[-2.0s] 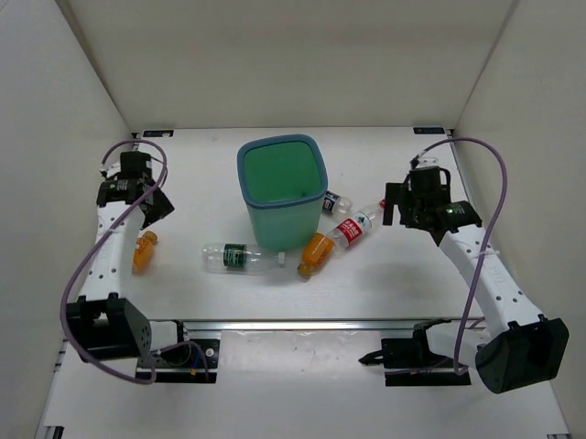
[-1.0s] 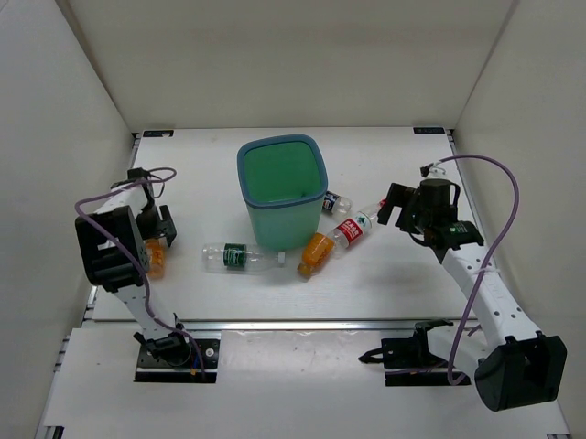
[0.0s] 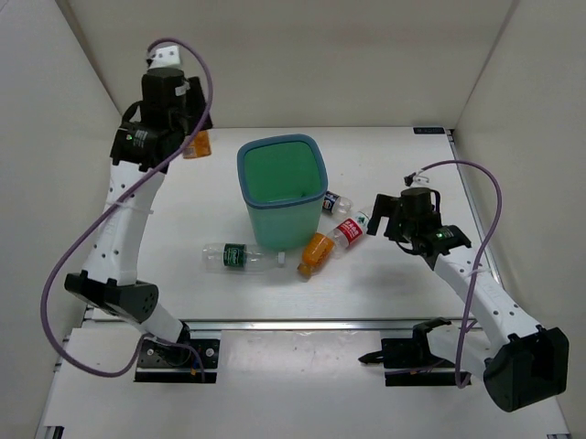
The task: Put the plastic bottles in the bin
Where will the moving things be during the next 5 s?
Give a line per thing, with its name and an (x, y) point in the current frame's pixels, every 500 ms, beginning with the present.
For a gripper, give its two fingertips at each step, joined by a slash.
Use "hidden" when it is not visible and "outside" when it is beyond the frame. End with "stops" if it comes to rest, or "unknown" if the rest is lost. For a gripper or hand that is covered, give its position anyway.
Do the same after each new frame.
orange juice bottle: (196, 135) (280, 166) (268, 188) hidden hidden hidden hidden hidden hidden hidden hidden
clear bottle with red label: (357, 226) (357, 226) (357, 226) (355, 224) (373, 220) (363, 155) (294, 144) (274, 191) stops
clear bottle with green label: (243, 257) (243, 257) (243, 257) (243, 257) (243, 257) (243, 257) (243, 257) (243, 257) (243, 257) (243, 255) (231, 243)
robot's left gripper: (180, 119)/(206, 114) (274, 144)/(300, 149) (222, 163)/(256, 163) (158, 223)/(189, 208) (161, 223)/(192, 209) (172, 236)/(201, 222) (190, 265)/(213, 244) (203, 265)/(222, 241) (210, 273)/(228, 248) (217, 266)/(234, 243) (205, 242)/(215, 229)
robot's right gripper: (371, 224)/(403, 230) (377, 224)/(409, 234) (369, 216)/(400, 227) (359, 210)/(386, 223) (368, 220)/(384, 229) (351, 137)/(372, 138) (278, 141)/(297, 131) (270, 156)/(303, 137) (384, 162)/(424, 162) (404, 192)/(442, 198) (404, 203)/(440, 211)

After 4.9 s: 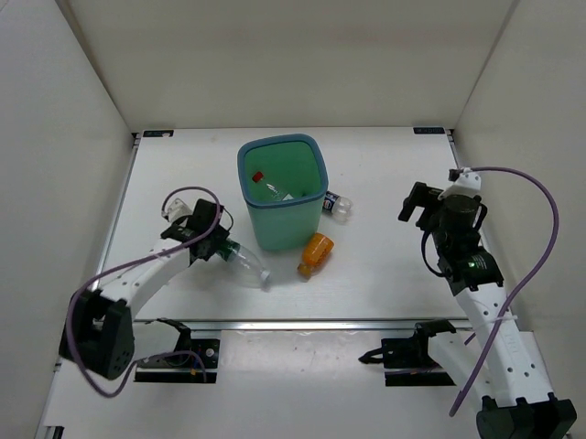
clear bottle with green label: (235, 255) (206, 175) (244, 126) (264, 184) (264, 187) stops
small bottle with dark blue label: (331, 202) (331, 202) (331, 202) (331, 202) (331, 202) (330, 202) hidden (350, 134) (279, 148) (291, 176) (295, 186)
robot's left gripper: (211, 247)/(222, 235) (175, 164)/(190, 149) (219, 106)/(241, 99) (239, 123)/(276, 121) (186, 195)/(216, 184) (181, 254)/(208, 238) (180, 256)/(207, 240) (184, 254)/(211, 238) (191, 251)/(219, 239) (244, 265)/(269, 276) (282, 284)/(304, 304)
robot's right gripper: (407, 200)/(443, 208) (392, 214)/(426, 220) (372, 222)/(406, 224) (363, 224)/(396, 223) (344, 192)/(368, 182) (324, 202)/(343, 190) (324, 211)/(337, 203) (345, 138)/(363, 130) (271, 168)/(290, 147) (280, 169)/(305, 149) (384, 156)/(421, 156)

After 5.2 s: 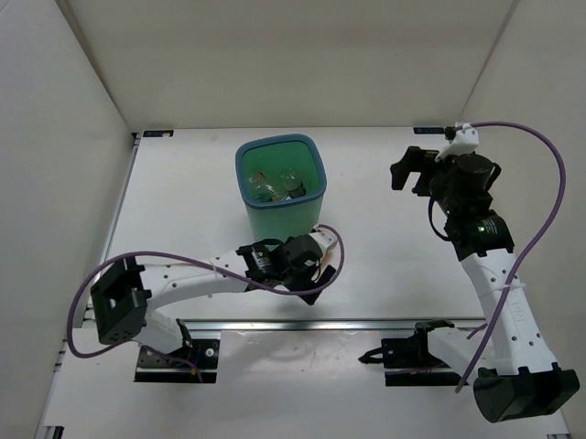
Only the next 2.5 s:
orange juice bottle: (318, 256) (317, 252) hidden hidden hidden (278, 198)
robot's left gripper: (294, 273)/(318, 293) (300, 255)/(323, 274) (310, 249)/(329, 262) (355, 234)/(374, 253) (283, 141)/(311, 146) (251, 149)/(286, 151)
robot's right gripper: (394, 165)/(431, 167) (417, 176)/(455, 182) (414, 179)/(451, 185) (414, 182)/(452, 187) (420, 184)/(457, 192) (411, 190)/(447, 199)

